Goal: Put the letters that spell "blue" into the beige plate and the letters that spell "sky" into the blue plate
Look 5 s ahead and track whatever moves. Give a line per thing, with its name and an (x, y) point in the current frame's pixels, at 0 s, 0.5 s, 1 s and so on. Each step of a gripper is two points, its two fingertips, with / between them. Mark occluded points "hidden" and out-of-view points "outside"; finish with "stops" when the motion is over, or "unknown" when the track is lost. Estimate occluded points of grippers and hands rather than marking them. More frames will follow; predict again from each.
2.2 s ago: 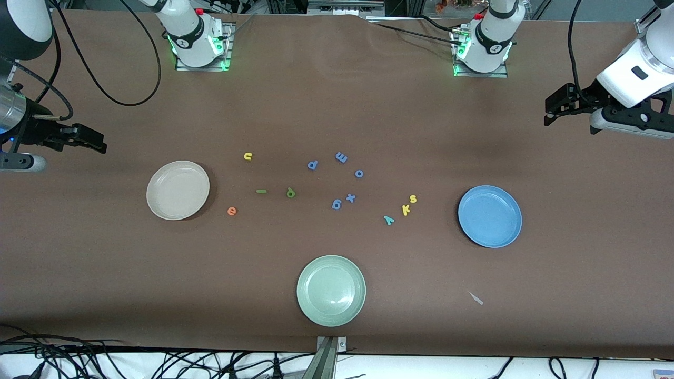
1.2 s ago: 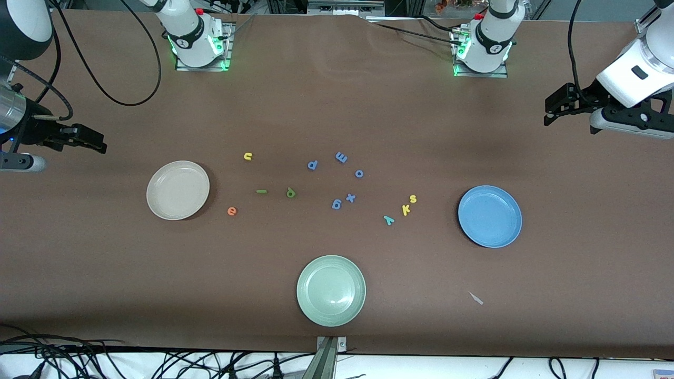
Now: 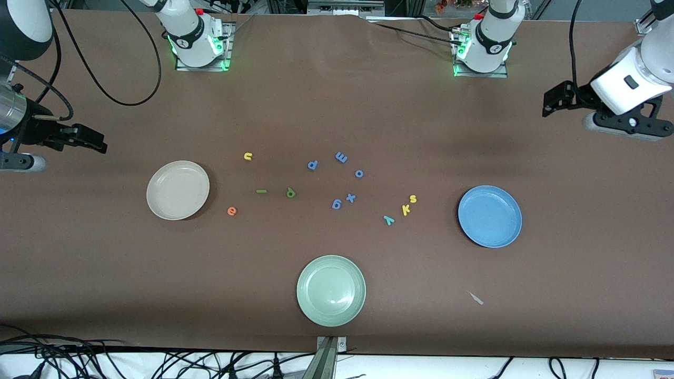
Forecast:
robot's left gripper: (545, 113)/(585, 120) (538, 129)/(581, 138) (544, 131)/(587, 139) (545, 133)/(589, 143) (554, 134)/(598, 141) (554, 133)/(598, 141) (556, 133)/(599, 141) (524, 149)/(561, 158) (437, 190)/(465, 203) (410, 199)/(438, 209) (398, 205)/(425, 210)
robot's right gripper: (65, 148)/(104, 150) (65, 148)/(104, 150) (65, 148)/(104, 150) (65, 148)/(104, 150) (65, 148)/(104, 150) (65, 148)/(104, 150) (66, 148)/(105, 150) (71, 150)/(109, 151) (104, 162)/(141, 161) (188, 190)/(219, 188) (213, 182)/(242, 183)

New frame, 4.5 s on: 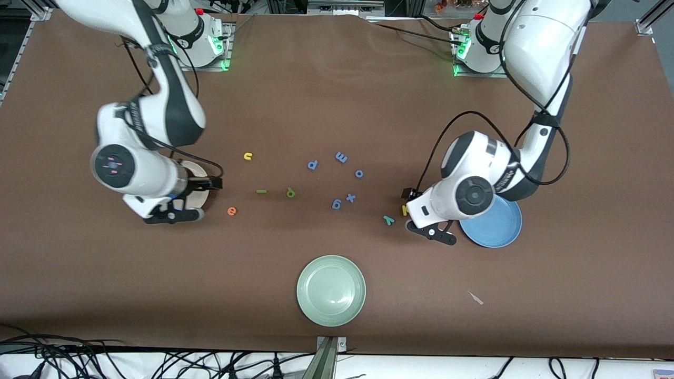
robot's left gripper: (410, 198)/(438, 208) (398, 205)/(426, 211) (393, 205)/(417, 209) (402, 206)/(406, 207) (400, 206)/(409, 208) (397, 207)/(409, 209) (396, 209)/(410, 212) (390, 207)/(403, 209) (400, 208)/(407, 209) (463, 210)/(471, 212) (457, 203)/(477, 210)
robot's right gripper: (183, 189)/(215, 187) (211, 183)/(240, 184) (226, 165)/(252, 168) (230, 156)/(255, 160) (239, 157)/(258, 160) (247, 159)/(255, 160) (242, 159)/(249, 160) (204, 184)/(212, 184) (186, 195)/(203, 195) (199, 206)/(227, 207) (216, 208)/(243, 211)

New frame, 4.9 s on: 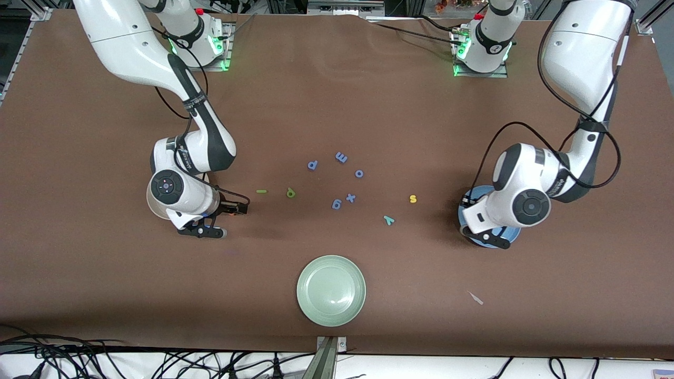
yellow letter s: (413, 199) hidden hidden hidden hidden hidden hidden (485, 234) stops
robot's left gripper: (468, 205)/(483, 210) (405, 193)/(434, 197) (399, 196)/(425, 198) (408, 199)/(419, 200) (427, 200)/(433, 201) (477, 205)/(488, 210) (450, 199)/(477, 211) (399, 205)/(428, 212) (416, 227)/(446, 228) (390, 225)/(417, 218) (381, 224)/(400, 216)
robot's right gripper: (215, 208)/(242, 211) (221, 209)/(247, 211) (226, 211)/(241, 213) (230, 213)/(237, 214) (216, 207)/(224, 207) (185, 197)/(193, 197) (182, 195)/(207, 198) (216, 187)/(241, 199) (239, 183)/(263, 196) (242, 179)/(264, 196) (241, 173)/(260, 195)

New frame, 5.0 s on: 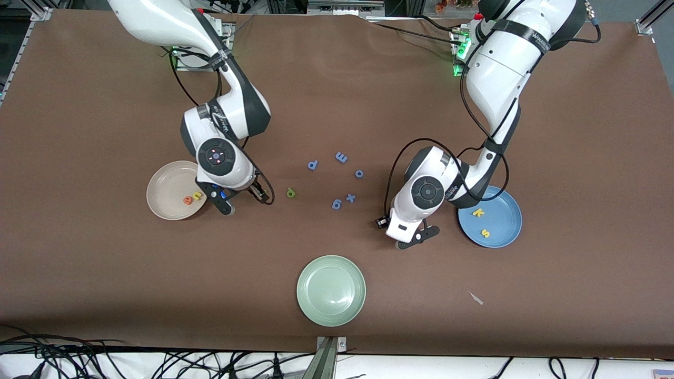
robot's left gripper: (382, 224)/(399, 216) (387, 223)/(394, 220) (389, 225)/(395, 222) (448, 225)/(456, 224) (470, 222)/(491, 222) (488, 194)/(527, 198) (537, 153)/(581, 153) (534, 138)/(577, 136) stops
robot's right gripper: (242, 172)/(261, 194) (239, 171)/(255, 195) (248, 178)/(257, 205) (254, 179)/(260, 205) (257, 177)/(263, 201) (262, 186)/(264, 194) (260, 185)/(261, 187) (223, 180)/(225, 182) (183, 181)/(187, 184) (181, 183)/(204, 198) (228, 186)/(253, 200)

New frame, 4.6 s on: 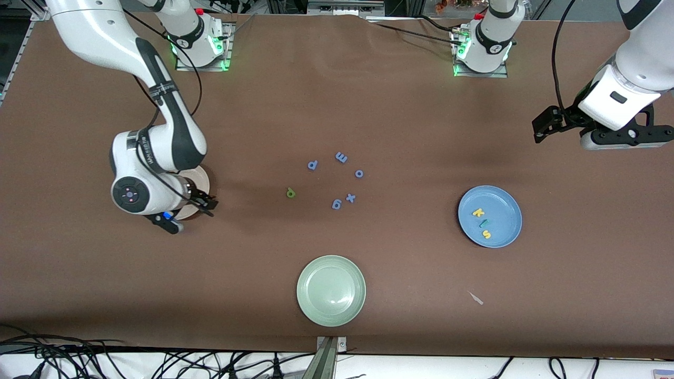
robot's right gripper: (189, 182)/(213, 198) (237, 189)/(262, 202) (269, 191)/(294, 200) (277, 187)/(302, 196) (284, 188)/(300, 194) (288, 191)/(296, 194) (260, 197)/(269, 199) (200, 194)/(209, 197) (168, 187)/(185, 192) (165, 189)/(195, 196) (150, 177)/(184, 183)

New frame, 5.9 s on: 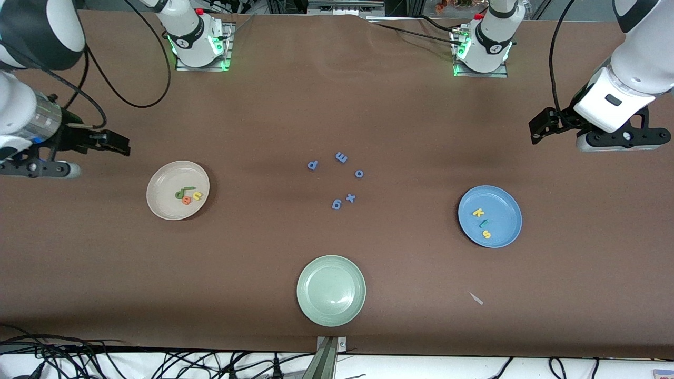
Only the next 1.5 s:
robot's right gripper: (90, 151)/(128, 153) (69, 151)/(109, 150) stops

